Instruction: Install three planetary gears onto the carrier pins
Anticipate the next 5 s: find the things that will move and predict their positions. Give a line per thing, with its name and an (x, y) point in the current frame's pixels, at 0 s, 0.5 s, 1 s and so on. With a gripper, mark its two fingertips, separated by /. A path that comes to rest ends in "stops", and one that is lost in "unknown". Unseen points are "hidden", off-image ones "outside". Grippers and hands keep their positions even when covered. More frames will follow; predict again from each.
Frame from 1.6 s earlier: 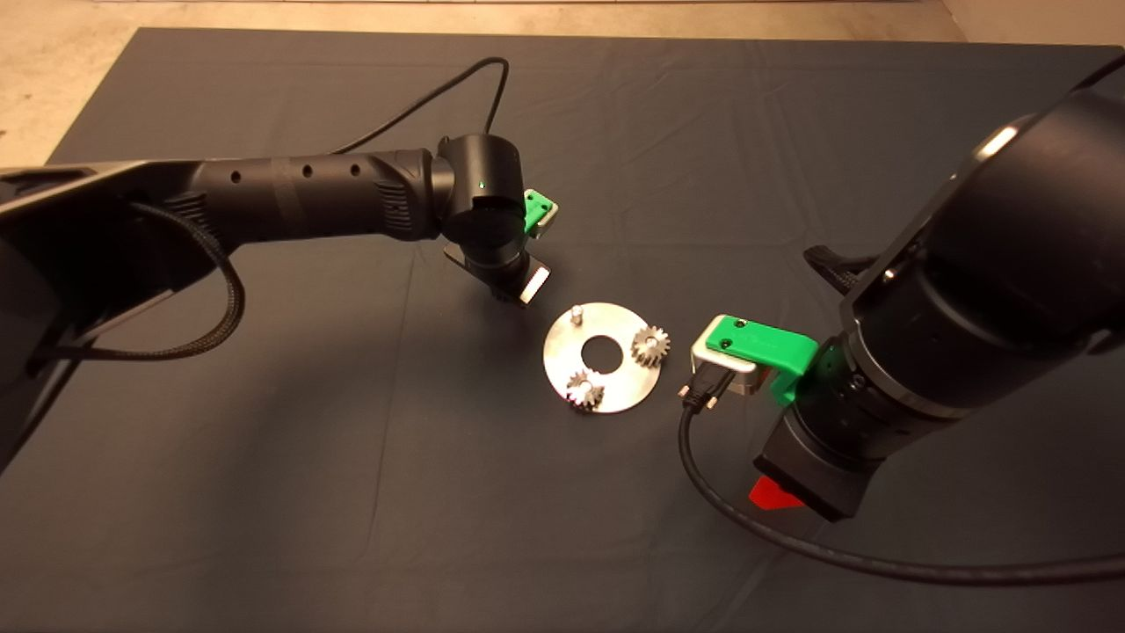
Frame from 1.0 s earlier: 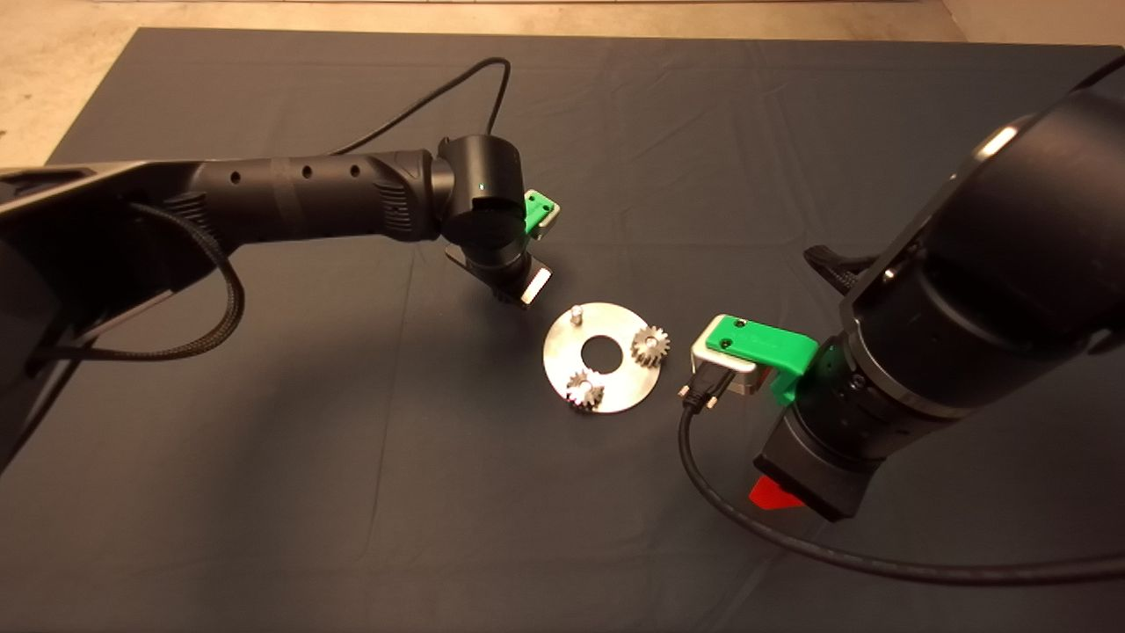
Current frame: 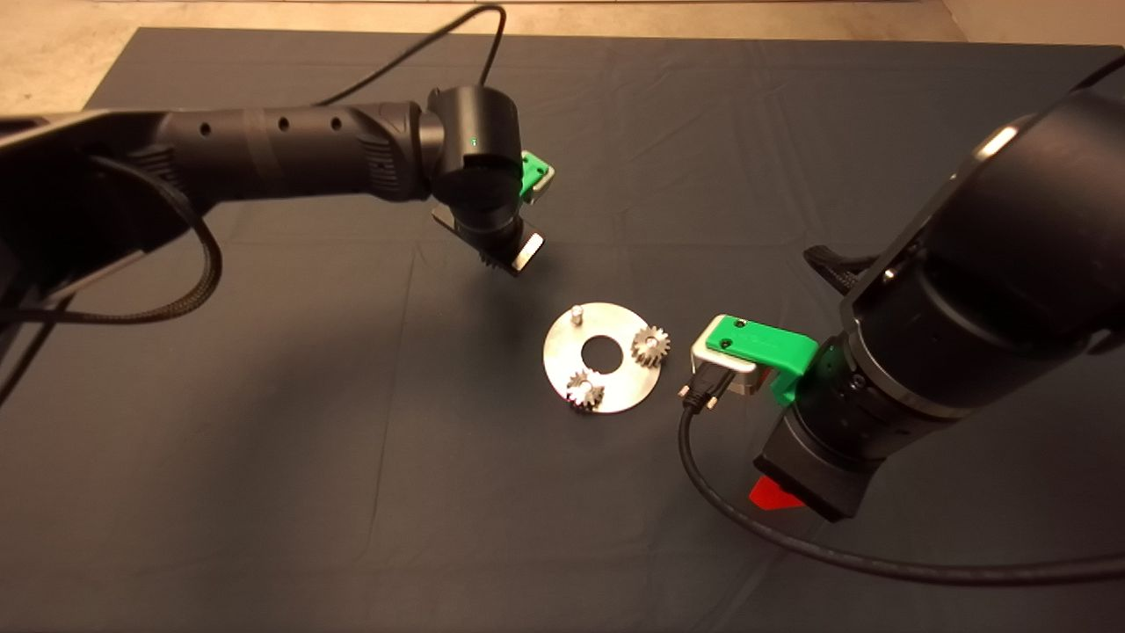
small silver gear: (497, 260) (534, 249) (565, 256) (568, 266) hidden hidden hidden hidden hidden hidden hidden
robot's left gripper: (492, 248)/(505, 256) (531, 209)/(545, 218) (561, 248)/(577, 257) (562, 256)/(578, 265) (561, 297)/(576, 304) (556, 296)/(570, 304) (552, 296)/(566, 303) (559, 293)/(572, 300) (575, 307)/(589, 314) stops

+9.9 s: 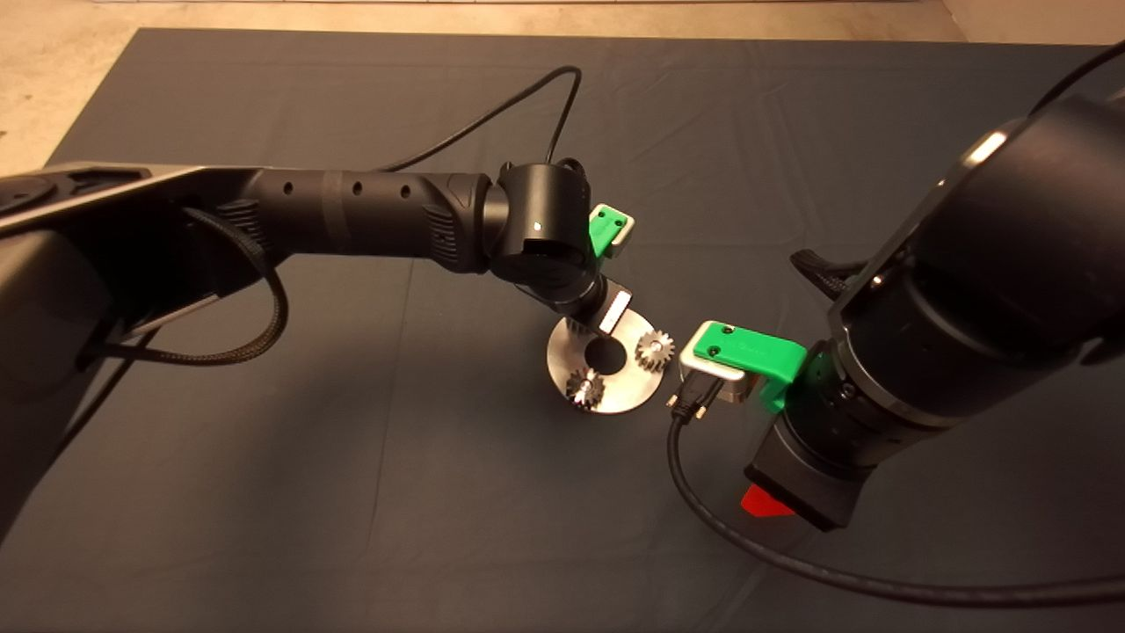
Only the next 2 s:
robot's left gripper: (571, 302)/(601, 317) (543, 299)/(575, 319) (516, 359)/(548, 383) (504, 439)/(544, 462) (488, 486)/(529, 516)
robot's right gripper: (754, 505)/(783, 450) (754, 505)/(783, 450) (742, 527)/(768, 467) (731, 572)/(753, 505) outside/(755, 574)

